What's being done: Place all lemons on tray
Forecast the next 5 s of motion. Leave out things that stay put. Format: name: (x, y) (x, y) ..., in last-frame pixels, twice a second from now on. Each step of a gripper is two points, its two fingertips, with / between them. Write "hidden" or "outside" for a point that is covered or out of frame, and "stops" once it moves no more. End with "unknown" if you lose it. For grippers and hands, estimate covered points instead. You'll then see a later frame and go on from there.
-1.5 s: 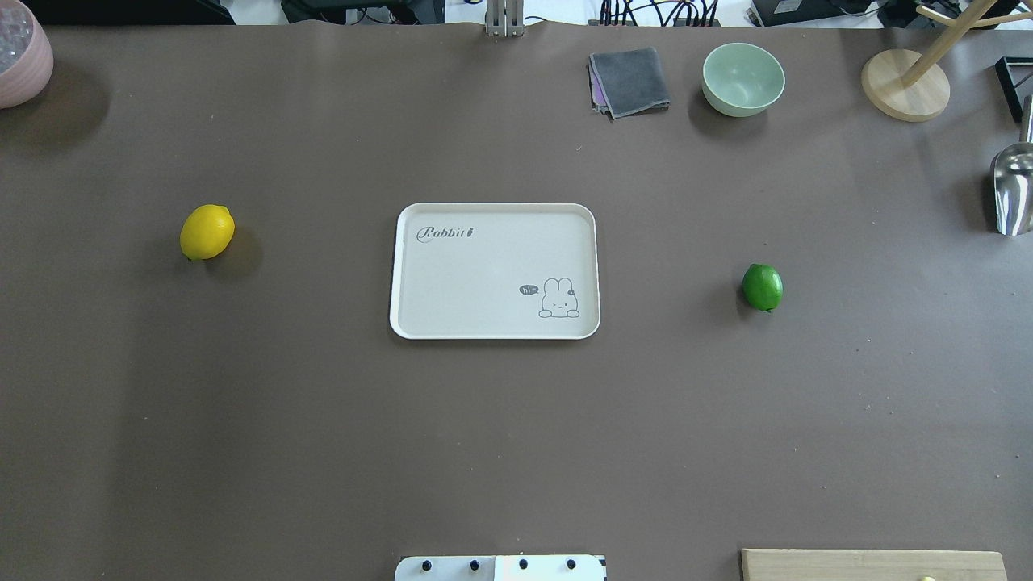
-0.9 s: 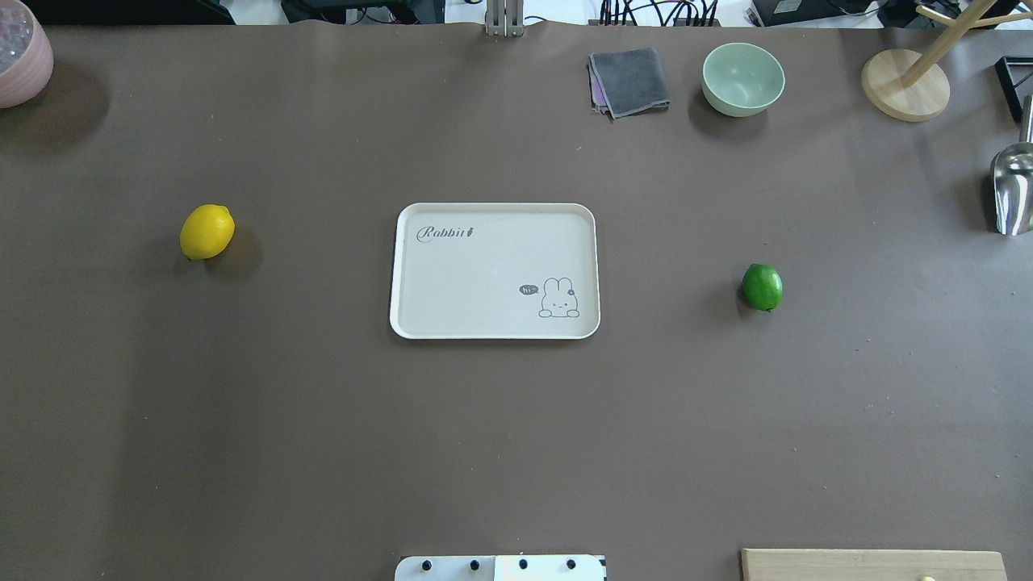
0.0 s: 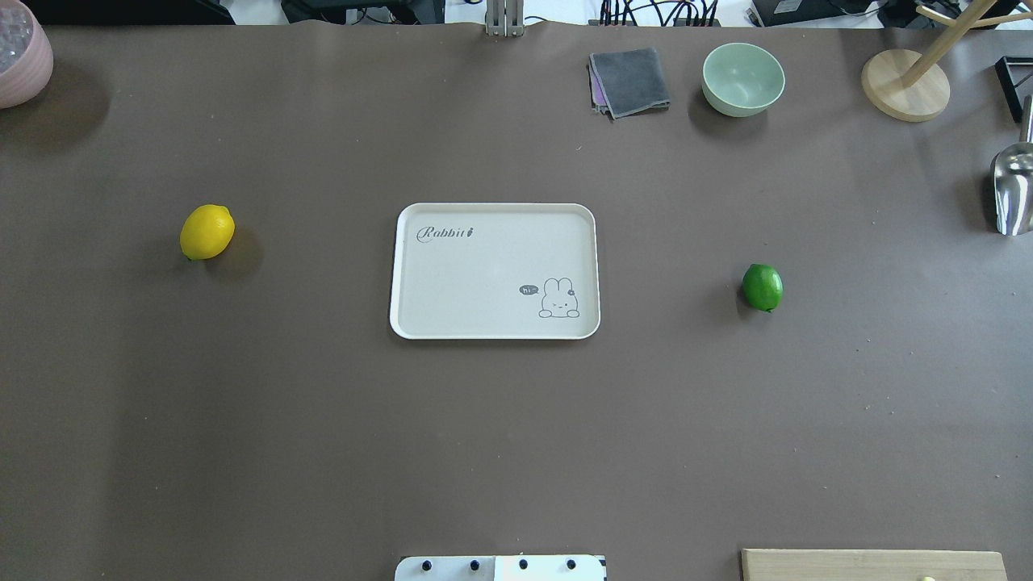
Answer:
yellow lemon: (207, 232) (207, 232) (207, 232) (207, 232) (207, 232) (207, 232) (206, 232) (208, 233) (230, 235) (293, 230) (386, 246)
robot's left gripper: outside outside outside (7, 177)/(54, 192) (124, 200)/(167, 215) (168, 209)/(212, 220) (180, 221)/(224, 232) (182, 228)/(224, 237) (209, 237)/(242, 243) (265, 223)/(300, 222) (376, 249)/(413, 243)
robot's right gripper: outside outside outside (958, 220)/(1008, 195) (864, 235)/(914, 211) (853, 243)/(902, 219) (852, 247)/(901, 223) (848, 250)/(898, 227) (843, 247)/(893, 225) (839, 246)/(890, 224) (827, 247)/(879, 226)

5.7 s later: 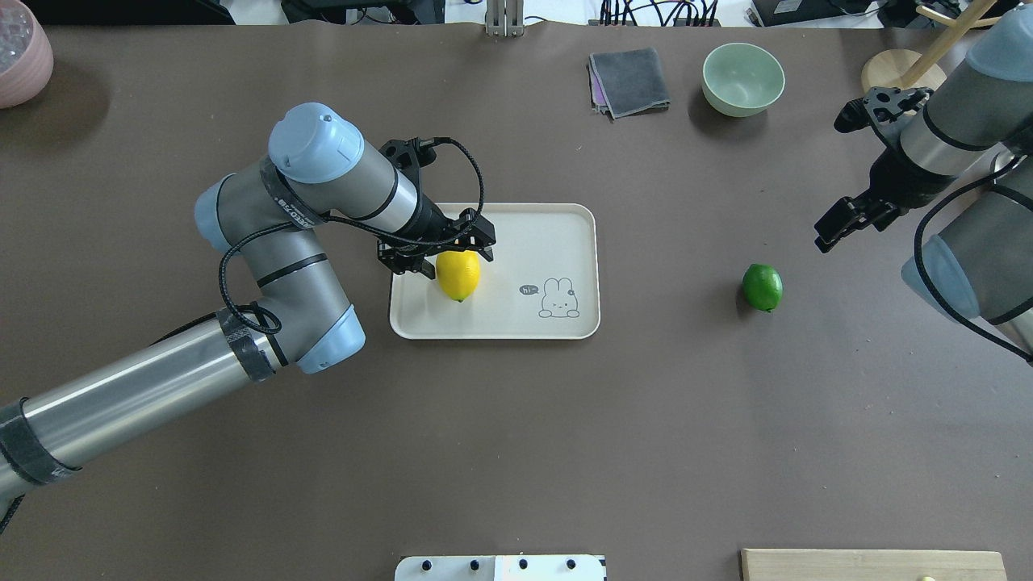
green lime: (762, 287) (762, 287) (762, 287) (762, 287) (762, 287) (762, 288) (762, 289) (744, 272) (664, 257) (615, 253) (592, 256)
robot's left gripper: (434, 272)/(487, 256) (371, 202)/(422, 178) (251, 163)/(301, 142) (125, 137)/(178, 137) (93, 139)/(145, 148) (91, 141)/(143, 149) stops
robot's right gripper: (822, 247)/(873, 226) (820, 248)/(872, 228) (818, 248)/(871, 230) (801, 260)/(857, 244) (762, 296)/(819, 280) (745, 309)/(800, 293) (739, 305)/(785, 292) (732, 287)/(763, 279) (653, 267)/(687, 265) (569, 259)/(604, 259) (547, 253)/(605, 255)

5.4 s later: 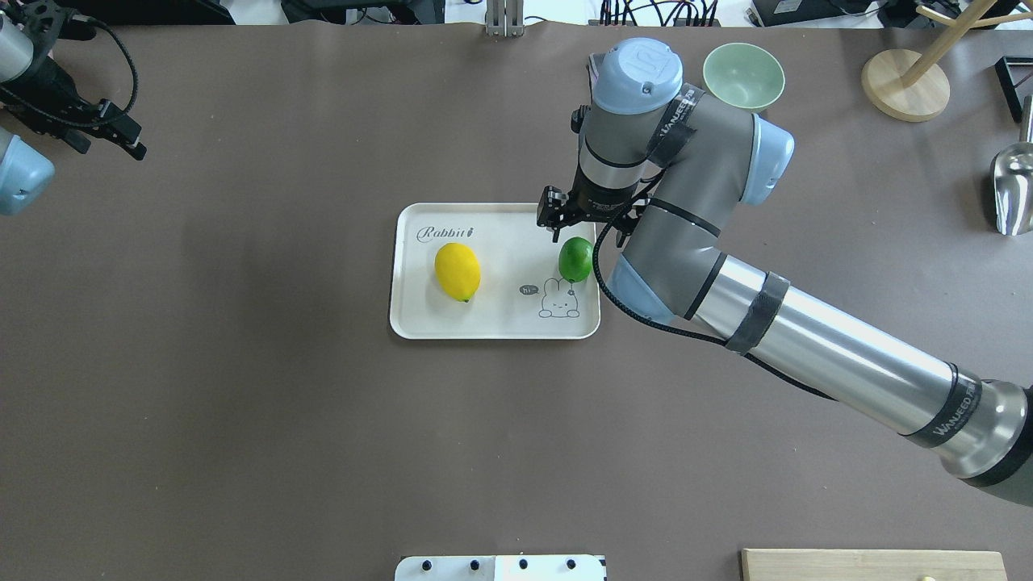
robot's left gripper: (87, 147)/(139, 154) (71, 137)/(124, 144) outside/(44, 140) outside outside outside outside outside outside outside outside
robot's right gripper: (559, 239)/(617, 242) (637, 203)/(696, 209) (819, 215)/(879, 212) (1029, 230)/outside outside outside outside outside outside outside outside

